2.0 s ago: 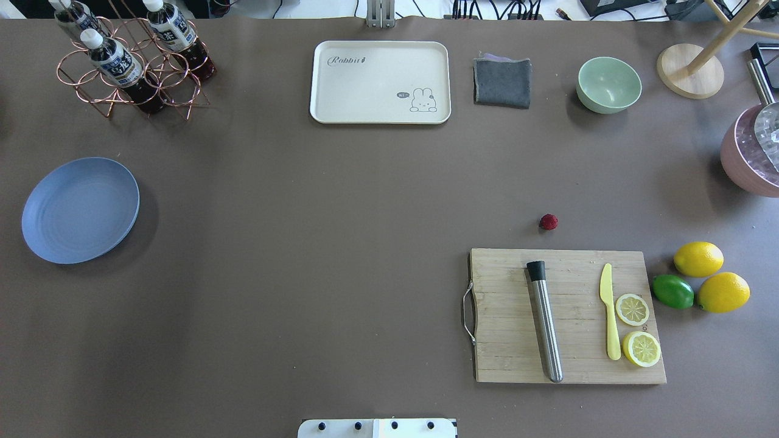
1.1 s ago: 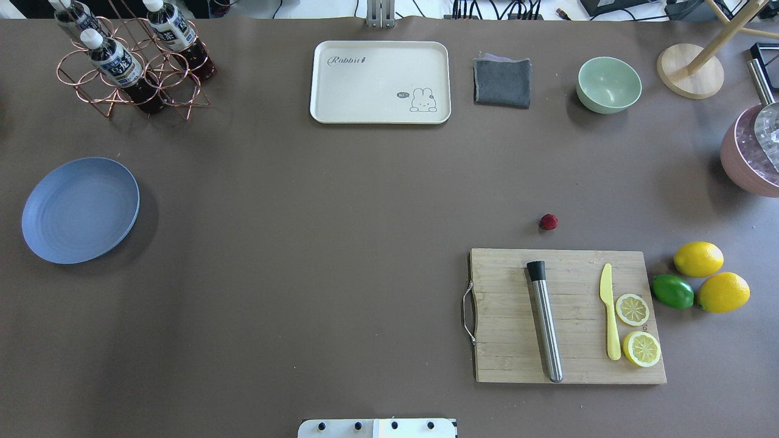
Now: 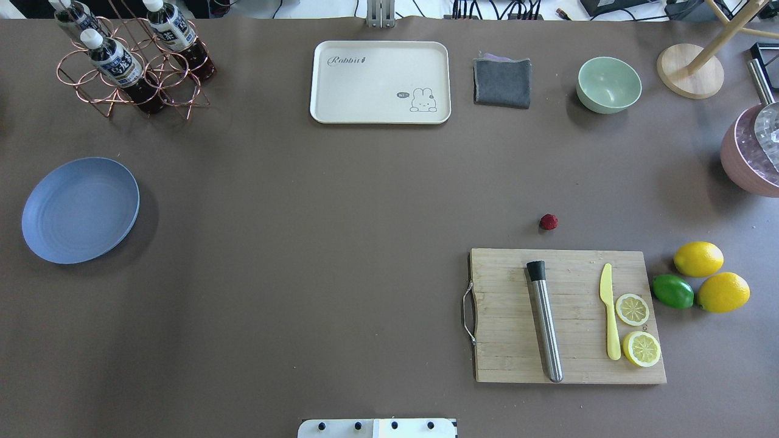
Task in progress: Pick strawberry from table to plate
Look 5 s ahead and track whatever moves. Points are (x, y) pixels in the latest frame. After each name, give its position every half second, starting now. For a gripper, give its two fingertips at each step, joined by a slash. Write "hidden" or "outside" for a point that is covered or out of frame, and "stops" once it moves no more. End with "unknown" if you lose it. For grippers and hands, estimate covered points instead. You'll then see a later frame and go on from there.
blue plate: (80, 209) (80, 209) (80, 209) (80, 209) (80, 209) (80, 209) (80, 209) (80, 209) (80, 209) (84, 208) (100, 201)
robot's left gripper: outside outside outside outside outside outside outside/(39, 196) (8, 198)/(45, 203) (13, 202)/(42, 205) (24, 204)/(37, 205) (42, 198)/(43, 198)

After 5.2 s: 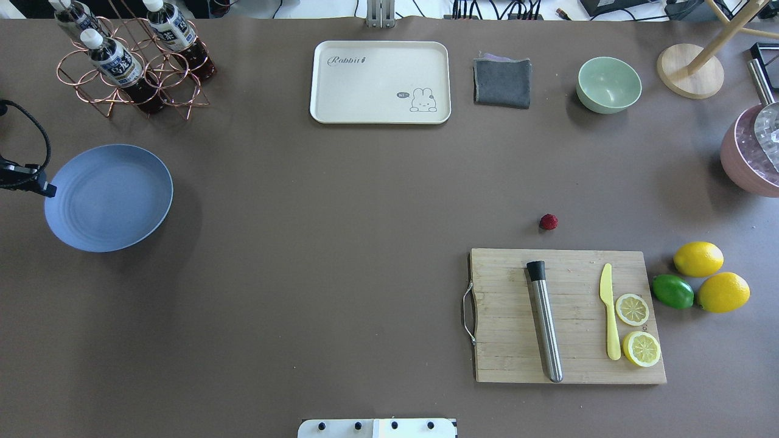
blue plate: (108, 197) (192, 198) (276, 199) (378, 263) (387, 271) stops
robot's left gripper: (54, 190)/(55, 190) (146, 183)/(147, 183) (269, 223)/(270, 222) (322, 263)/(323, 263) (330, 269)/(333, 269) (309, 261)/(341, 257) (269, 242)/(311, 238) (209, 218)/(250, 218) (195, 211)/(237, 212) stops
robot's right gripper: outside outside outside outside outside outside (679, 174)/(724, 175) (562, 207)/(606, 210) (530, 219)/(569, 219) (531, 221)/(560, 221) (535, 218)/(549, 218)

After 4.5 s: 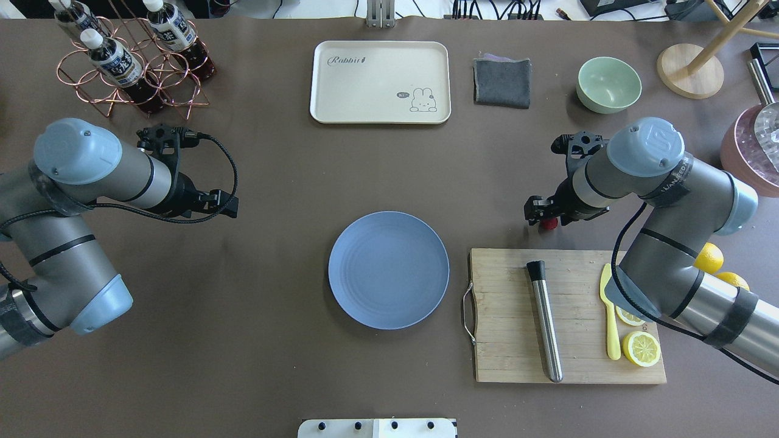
red strawberry: (549, 223) (544, 218) (481, 236) (410, 258) (391, 268) stops
robot's left gripper: (193, 211)/(235, 212) (194, 211)/(235, 211) (173, 199)/(215, 199) (118, 176)/(161, 180) (108, 175)/(151, 180) (108, 175)/(151, 180) (108, 175)/(152, 180) (105, 170)/(149, 174) (53, 144)/(99, 149) outside/(24, 142) outside
robot's right gripper: (531, 221)/(559, 221) (535, 218)/(549, 218) (470, 219)/(485, 220) (386, 259)/(401, 261) (373, 269)/(389, 270) (379, 269)/(394, 270) (375, 261)/(408, 265) (397, 225)/(444, 234) (545, 179)/(592, 183) (744, 163)/outside outside

